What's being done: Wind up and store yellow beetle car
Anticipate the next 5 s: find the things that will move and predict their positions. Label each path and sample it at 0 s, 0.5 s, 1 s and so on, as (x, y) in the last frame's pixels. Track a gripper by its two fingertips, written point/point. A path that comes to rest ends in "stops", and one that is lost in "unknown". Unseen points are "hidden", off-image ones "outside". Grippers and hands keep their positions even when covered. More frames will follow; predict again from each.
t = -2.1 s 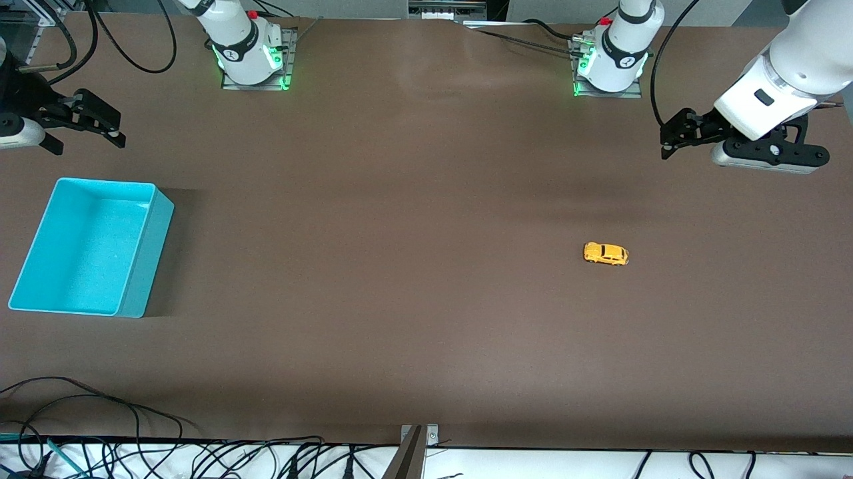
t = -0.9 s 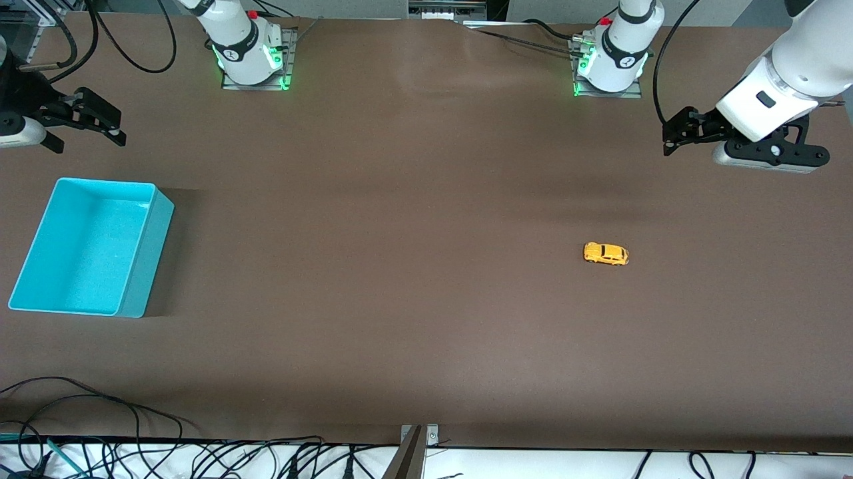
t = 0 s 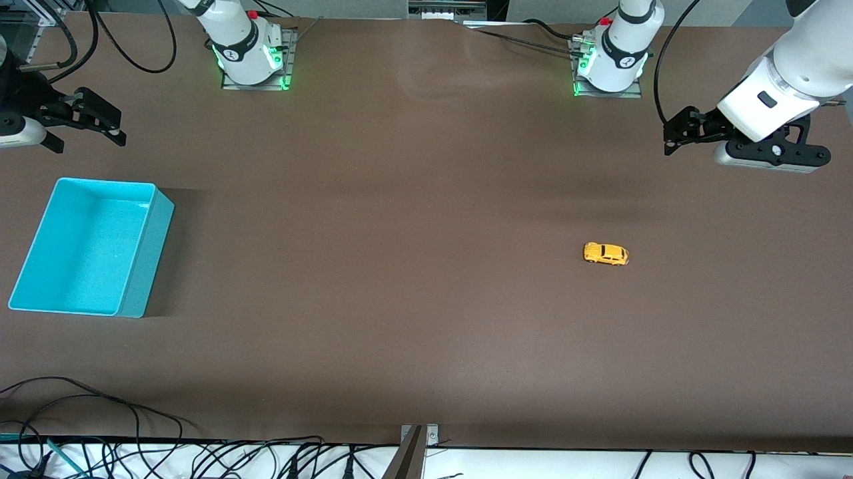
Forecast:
right gripper: (666, 154)/(665, 132) (666, 154)/(665, 132) (666, 154)/(665, 132) (666, 154)/(665, 132) (667, 154)/(666, 132) (671, 154)/(672, 131) (671, 155)/(673, 133) (663, 176)/(662, 154) (657, 214)/(649, 190) (643, 247)/(631, 213) (624, 270)/(613, 235)

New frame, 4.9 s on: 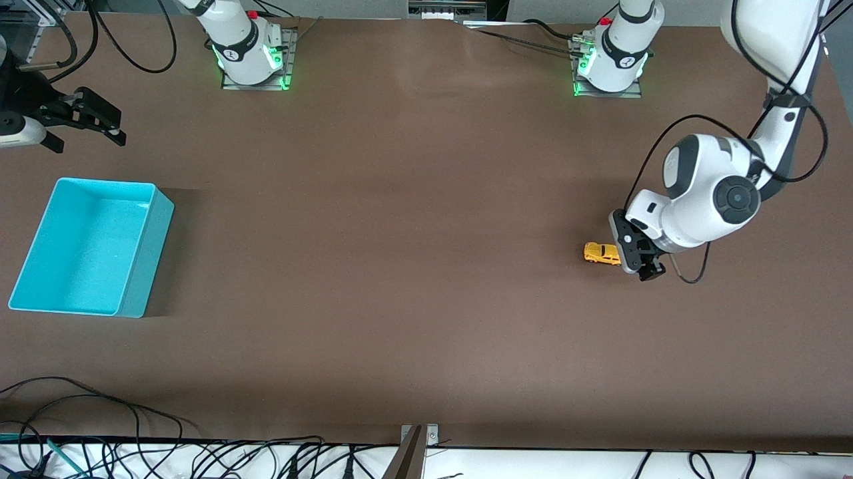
yellow beetle toy car: (606, 254) (606, 254) (606, 253) (605, 250) (605, 250) (606, 250) (626, 252) (664, 256) (683, 257) stops
right gripper: (628, 269)/(616, 234) (616, 271)/(608, 238) (613, 266)/(608, 240) (610, 261)/(609, 241) (610, 261)/(609, 241) (611, 261)/(610, 241) (633, 263)/(633, 243) (675, 266)/(675, 246) (695, 267)/(695, 247) stops

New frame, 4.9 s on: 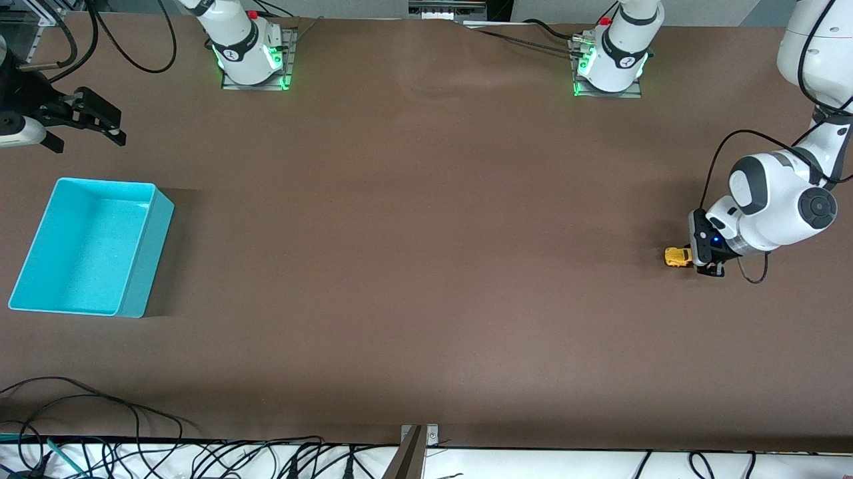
yellow beetle toy car: (686, 258) (692, 258) (692, 258) (656, 255) (541, 243) (414, 231) (309, 221) (205, 211) stops
left gripper: (124, 144)/(119, 121) (124, 144)/(119, 121) (124, 144)/(119, 121) (124, 144)/(119, 121) (124, 144)/(119, 121) (124, 144)/(119, 121) (124, 144)/(119, 121) (124, 144)/(119, 121) (134, 152)/(129, 130) (150, 171)/(145, 150) (169, 191)/(165, 171)
right gripper: (698, 267)/(698, 247) (702, 269)/(702, 249) (700, 271)/(699, 246) (696, 271)/(695, 237) (704, 267)/(699, 226) (717, 257)/(706, 216) (727, 247)/(709, 207) (737, 237)/(712, 197) (694, 204)/(676, 179) (673, 179)/(667, 158) (674, 166)/(676, 142)

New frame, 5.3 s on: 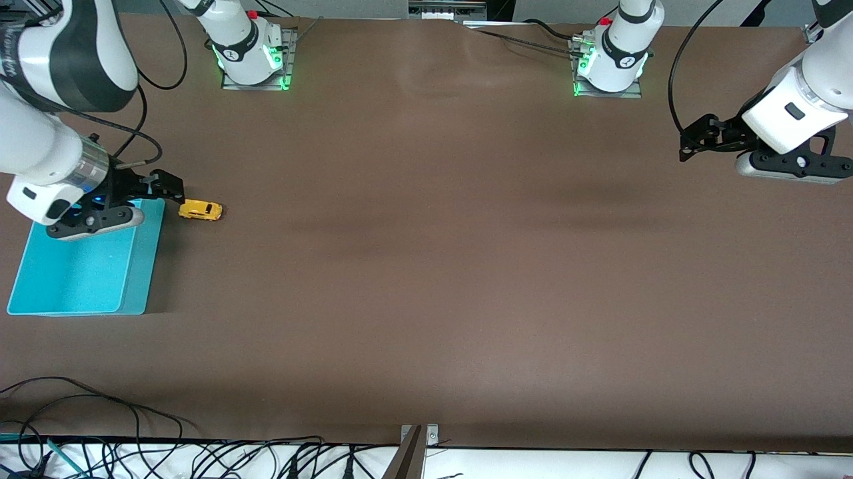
yellow beetle toy car: (200, 210) (200, 210) (200, 210) (200, 210) (200, 210) (200, 210) (200, 210) (200, 210) (200, 210) (200, 207) (179, 205)
left gripper: (183, 202)/(180, 182) (195, 205)/(195, 185) (203, 209)/(210, 187) (195, 216)/(205, 189) (186, 225)/(200, 193) (185, 233)/(199, 199) (192, 230)/(204, 198) (194, 223)/(204, 196) (194, 220)/(201, 197) (194, 217)/(200, 197) (173, 215)/(176, 195)

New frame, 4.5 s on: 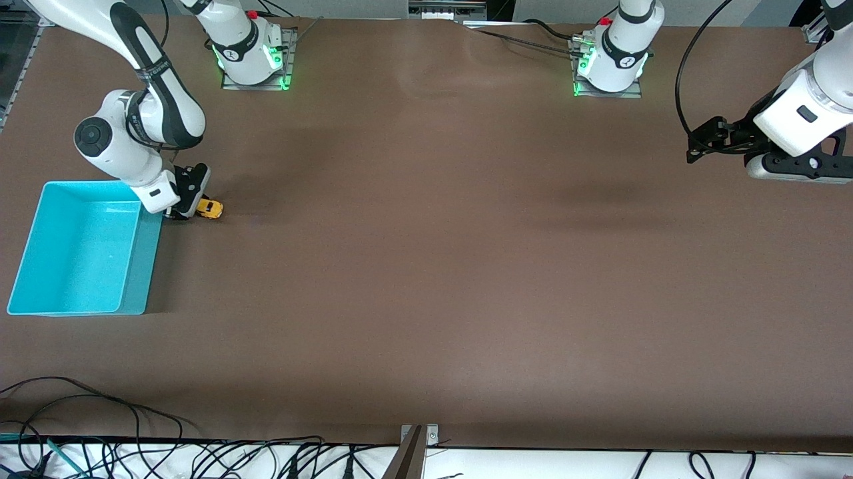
yellow beetle toy car: (201, 208) (180, 205) (159, 202) (138, 200) (125, 208) (113, 216) (101, 224) stops
left gripper: (195, 217)/(201, 197) (174, 215)/(177, 195) (153, 213)/(152, 193) (133, 210)/(128, 192) (121, 219)/(114, 200) (109, 228)/(101, 209) (98, 234)/(89, 215) (87, 221)/(80, 192) (77, 207)/(72, 169) (68, 194)/(65, 147) (97, 182)/(95, 143)

